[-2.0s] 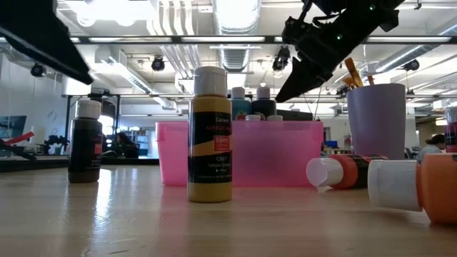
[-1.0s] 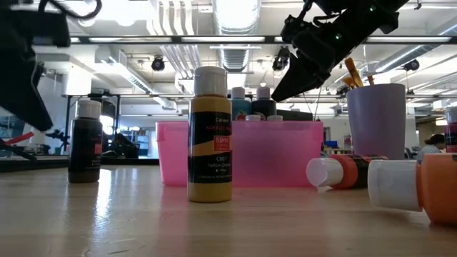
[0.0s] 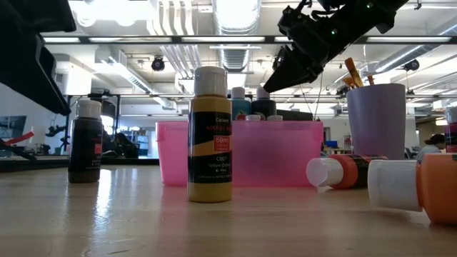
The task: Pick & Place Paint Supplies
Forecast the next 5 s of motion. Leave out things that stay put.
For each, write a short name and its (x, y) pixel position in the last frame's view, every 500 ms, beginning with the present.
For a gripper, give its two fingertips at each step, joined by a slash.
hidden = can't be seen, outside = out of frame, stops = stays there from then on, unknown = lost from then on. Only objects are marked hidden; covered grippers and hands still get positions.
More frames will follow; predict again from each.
dark brown paint bottle: (86, 141) (86, 141) (86, 141) (86, 141) (87, 140) (92, 127) (144, 100) (202, 85) hidden hidden hidden
robot's left gripper: (69, 109)/(63, 107) (93, 103)/(89, 101) (98, 118)/(95, 116) (101, 118)/(98, 116) (100, 118)/(99, 117) (102, 112)/(101, 109) (155, 48)/(156, 41) (198, 56)/(203, 51) (221, 86)/(227, 82) (225, 109)/(231, 106) (225, 125)/(231, 124)
robot's right gripper: (264, 89)/(267, 91) (264, 89)/(267, 91) (265, 90)/(268, 93) (266, 91)/(268, 93) (267, 93)/(269, 94) (271, 94)/(273, 94) (288, 89)/(292, 88) (307, 64)/(313, 63) (317, 81)/(325, 79) (311, 80)/(317, 79) (310, 76)/(314, 75)

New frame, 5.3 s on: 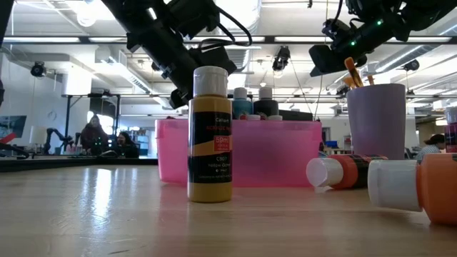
robot's left gripper: (225, 126)/(231, 124) (223, 126)/(232, 125) (221, 98)/(229, 94) (205, 67)/(212, 54) (167, 49)/(175, 47) (151, 64)/(159, 65) (173, 49)/(178, 43) (177, 49)/(181, 41) (173, 56)/(176, 50) stops
robot's right gripper: (311, 76)/(314, 75) (309, 76)/(313, 75) (308, 76)/(314, 75) (307, 76)/(314, 75) (292, 49)/(296, 49) (326, 20)/(325, 24) (360, 15)/(359, 21) (440, 45)/(438, 49) outside outside outside

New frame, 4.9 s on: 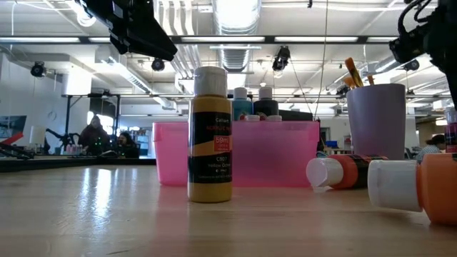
magenta paint bottle: (454, 146) (453, 146) (453, 146) (455, 146) (448, 114) (375, 68) (301, 40) (284, 93) (277, 121) (275, 140) (275, 146)
robot's right gripper: outside outside outside outside outside/(456, 98) (383, 13)/(381, 27) (303, 12)/(300, 22) (284, 72)/(282, 76) (279, 104)/(277, 106) (278, 118)/(277, 118) (281, 126)/(279, 126)

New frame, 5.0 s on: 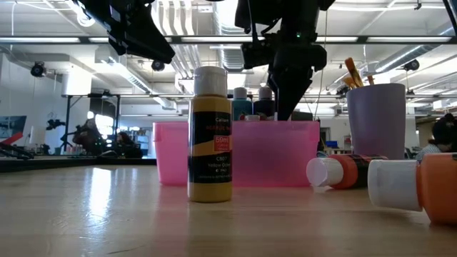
robot's left gripper: (170, 61)/(173, 55) (170, 61)/(173, 55) (170, 61)/(173, 55) (154, 70)/(154, 60) (79, 56)/(79, 46) (6, 89)/(7, 86) outside outside outside outside outside
robot's right gripper: (281, 126)/(279, 126) (284, 126)/(281, 126) (294, 77)/(292, 81) (302, 35)/(303, 34) (301, 30)/(301, 30) (300, 62)/(300, 62) (304, 87)/(304, 87) (301, 90)/(301, 90) stops

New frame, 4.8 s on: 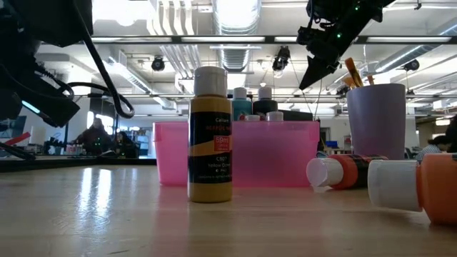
black-handled paintbrush: hidden hidden hidden (77, 115) (154, 68) (190, 59) (210, 64) (231, 69) (235, 71) stops
robot's left gripper: outside outside outside (96, 99)/(96, 99) (172, 20)/(172, 20) (208, 8)/(208, 8) (232, 12)/(232, 12) (237, 22)/(237, 22) stops
robot's right gripper: (300, 89)/(300, 89) (300, 89)/(300, 89) (302, 97)/(302, 97) (300, 96)/(300, 96) (281, 75)/(281, 75) (263, 42)/(263, 42) (264, 21)/(263, 24) (256, 28)/(254, 39) (243, 32)/(242, 42) (235, 28)/(235, 37) (227, 34)/(228, 41)

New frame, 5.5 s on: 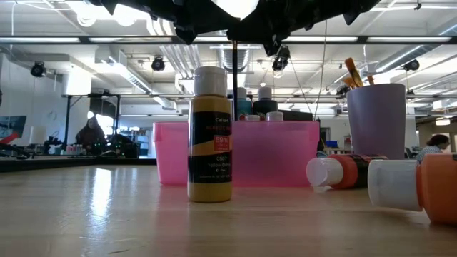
black-handled paintbrush: (235, 73) (241, 76) (244, 79) (270, 60) (306, 42) (345, 29) (367, 37) (371, 66) (375, 91) (377, 101) (379, 107)
robot's left gripper: (236, 25)/(236, 24) (234, 32)/(235, 28) (228, 38)/(232, 26) (189, 33)/(195, 24) (180, 31)/(184, 20) stops
robot's right gripper: (227, 35)/(227, 36) (230, 42)/(230, 42) (233, 47)/(233, 47) (247, 26)/(247, 26) (300, 18)/(300, 18) outside (351, 1)/(351, 2) (356, 32)/(356, 32) (360, 61)/(360, 61) (363, 75)/(363, 75) (363, 71)/(362, 75)

